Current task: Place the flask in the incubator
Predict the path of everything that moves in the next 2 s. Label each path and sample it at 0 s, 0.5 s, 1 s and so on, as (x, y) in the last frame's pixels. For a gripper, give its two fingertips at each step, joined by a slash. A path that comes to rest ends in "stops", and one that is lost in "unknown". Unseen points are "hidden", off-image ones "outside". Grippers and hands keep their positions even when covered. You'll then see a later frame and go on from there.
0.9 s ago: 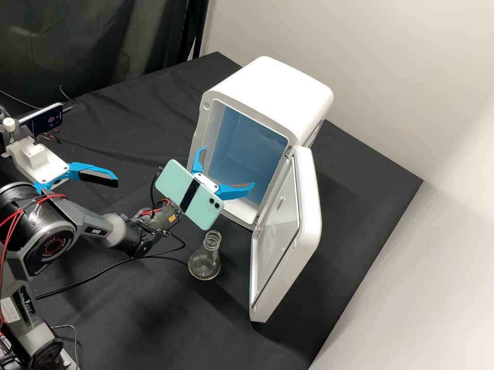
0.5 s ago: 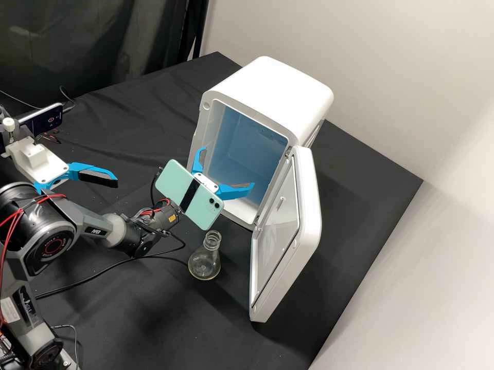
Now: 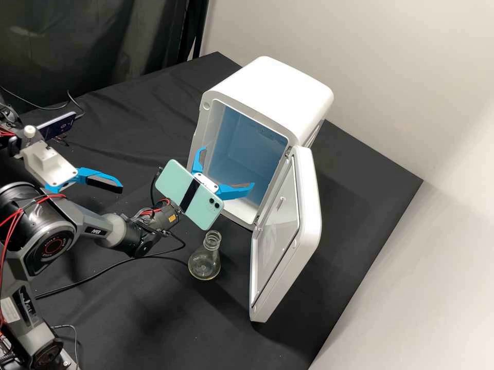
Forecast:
robot's left gripper: (56, 222)/(118, 185) (107, 191)/(141, 154) (114, 188)/(144, 151) stops
robot's right gripper: (230, 177) (230, 177) (230, 177) (230, 177) (222, 187)

